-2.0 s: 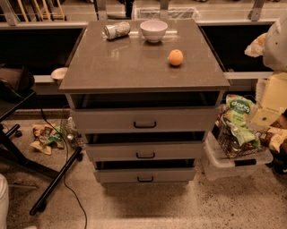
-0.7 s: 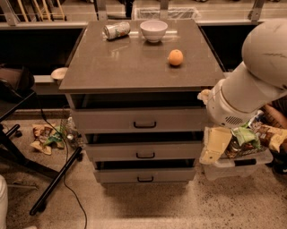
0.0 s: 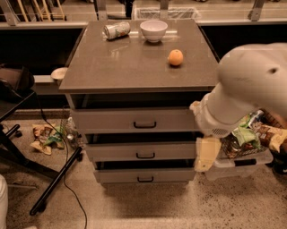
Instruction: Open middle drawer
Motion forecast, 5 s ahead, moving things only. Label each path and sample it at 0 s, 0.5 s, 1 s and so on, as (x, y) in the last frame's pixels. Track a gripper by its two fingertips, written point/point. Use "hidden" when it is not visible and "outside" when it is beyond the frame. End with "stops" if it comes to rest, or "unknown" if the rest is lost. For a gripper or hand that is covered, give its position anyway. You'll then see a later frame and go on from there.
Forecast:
robot gripper with yellow fingers: (191, 107)/(198, 170) (179, 124)/(189, 180) (174, 131)/(185, 184) (173, 134)/(184, 184) (173, 138)/(181, 184) (171, 139)/(178, 182) (170, 138)/(177, 180) (169, 137)/(176, 176) (169, 136)/(174, 173) (169, 139)/(172, 171) (170, 147)/(171, 165)

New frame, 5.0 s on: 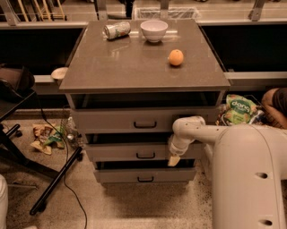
gray drawer with black handle: (145, 147) (145, 150) (145, 153) (145, 152) (145, 152) (145, 152) (145, 152) (145, 152) (146, 153) (146, 158) (146, 163)
robot gripper with yellow fingers: (170, 147)/(171, 165) (170, 151)/(172, 162) (170, 153)/(172, 163) (170, 153)/(172, 162) (170, 148)/(173, 166) (169, 142)/(174, 172) (170, 142)/(177, 178) (171, 146)/(178, 181) (173, 151)/(178, 184) (175, 162)/(179, 177) (176, 171)/(180, 179)

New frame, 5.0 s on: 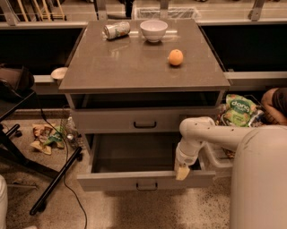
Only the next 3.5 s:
robot gripper with yellow fingers: (176, 171)/(180, 179) (177, 170)/(181, 178) (178, 171)/(181, 178) (178, 172)/(182, 180) (178, 173)/(183, 181) (178, 173)/(183, 182) (181, 169)/(185, 188) (185, 158)/(192, 194)

